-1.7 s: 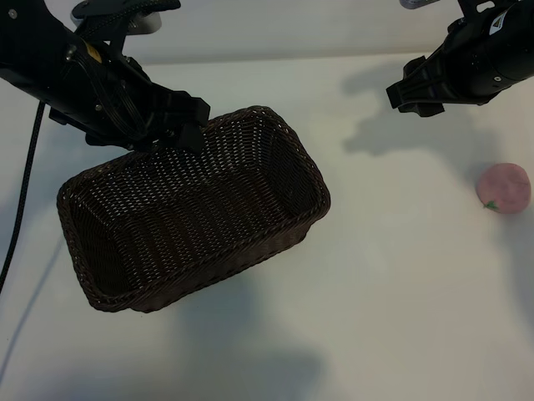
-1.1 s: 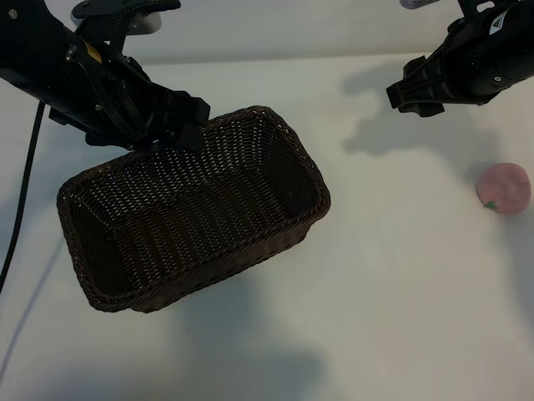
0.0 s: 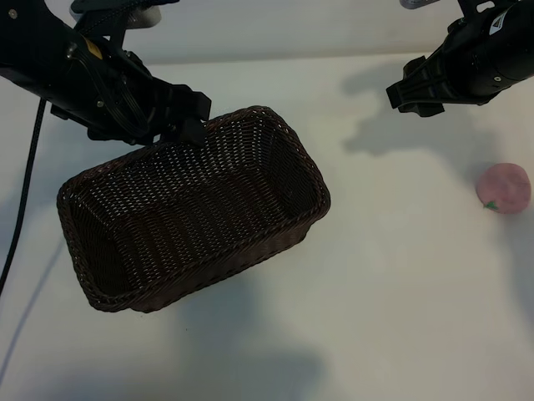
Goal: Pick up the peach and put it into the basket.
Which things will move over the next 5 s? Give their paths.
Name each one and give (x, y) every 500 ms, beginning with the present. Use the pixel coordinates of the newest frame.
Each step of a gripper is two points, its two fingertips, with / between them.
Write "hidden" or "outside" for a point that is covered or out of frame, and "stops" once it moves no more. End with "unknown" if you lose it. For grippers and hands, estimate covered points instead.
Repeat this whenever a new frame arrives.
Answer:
dark brown wicker basket: (194, 209) (194, 209) (194, 209) (194, 209) (194, 209) (194, 209) (194, 209) (201, 208) (213, 207) (227, 214) (246, 208)
robot's left gripper: (159, 135)/(202, 136) (131, 143)/(176, 145) (47, 190)/(98, 187) (39, 203)/(89, 193) (42, 239)/(89, 225) (54, 245)/(96, 230) (88, 258)/(127, 243) (101, 260)/(126, 250) (113, 250)/(121, 247) (128, 246)/(134, 243) (151, 239)/(157, 237)

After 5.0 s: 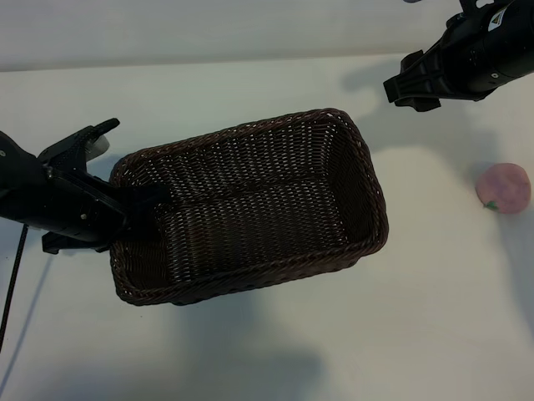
dark brown wicker basket: (248, 207) (238, 174) (246, 169) (253, 165) (261, 161) (262, 165) stops
robot's left gripper: (151, 239)/(157, 237) (140, 195)/(146, 193) (144, 170)/(150, 169) (166, 162)/(172, 161) (173, 173)/(179, 172) (175, 178)/(180, 177) (174, 177)/(183, 175) (163, 174)/(193, 165) (129, 141)/(165, 133) (109, 127)/(148, 121) (86, 141)/(126, 139)

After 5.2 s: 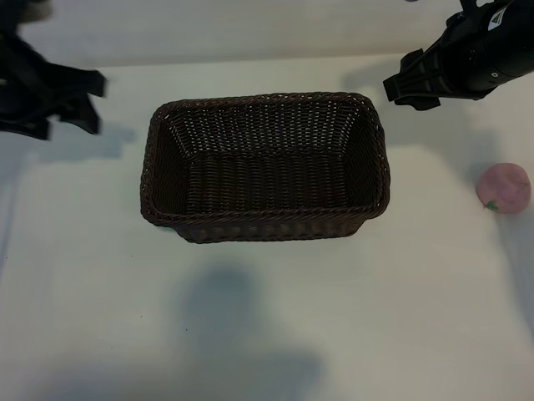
robot's left gripper: (49, 129)/(91, 125) outside/(17, 103) outside/(25, 99) (44, 104)/(87, 98) (80, 102)/(119, 95) (126, 110)/(163, 103) (130, 112)/(167, 105) (127, 113)/(164, 107) (118, 116)/(156, 111) stops
robot's right gripper: (398, 94)/(439, 81) (398, 94)/(439, 81) (398, 94)/(439, 82) (403, 104)/(444, 91) (404, 106)/(445, 94) (404, 106)/(445, 94) (431, 119)/(475, 107) (488, 125)/outside (501, 141)/outside (483, 160)/(528, 157) (485, 177)/(527, 172)

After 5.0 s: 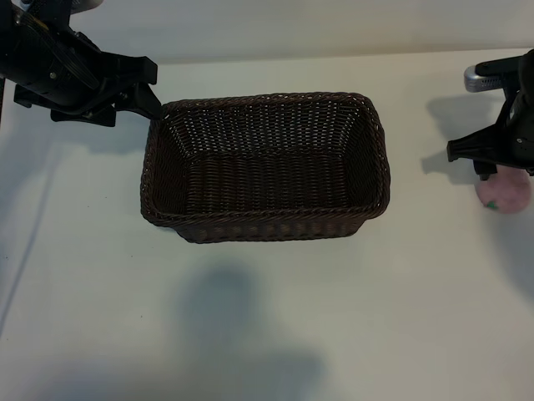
pink peach: (503, 188) (504, 188) (517, 164) (490, 131) (448, 106) (404, 118) (335, 146) (303, 159) (308, 174) (308, 182) (302, 182)
robot's right gripper: (485, 176)/(527, 172) (503, 181)/(508, 181) (519, 157)/(522, 156) (516, 132)/(520, 132) (450, 90)/(454, 90) (407, 101)/(411, 101) (338, 131)/(341, 130) (298, 145)/(301, 144) (303, 160)/(306, 159) (306, 172)/(308, 171) (292, 175)/(320, 163)

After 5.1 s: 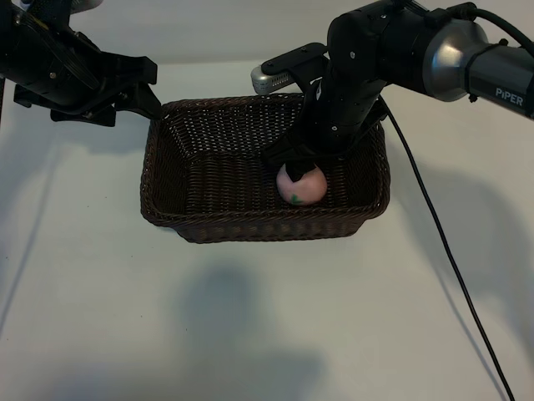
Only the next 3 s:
robot's right gripper: (290, 177)/(322, 162) (286, 144)/(321, 129) (284, 115)/(320, 98) (337, 100)/(375, 86) (365, 83)/(404, 70) (369, 81)/(408, 68) (368, 79)/(403, 68)

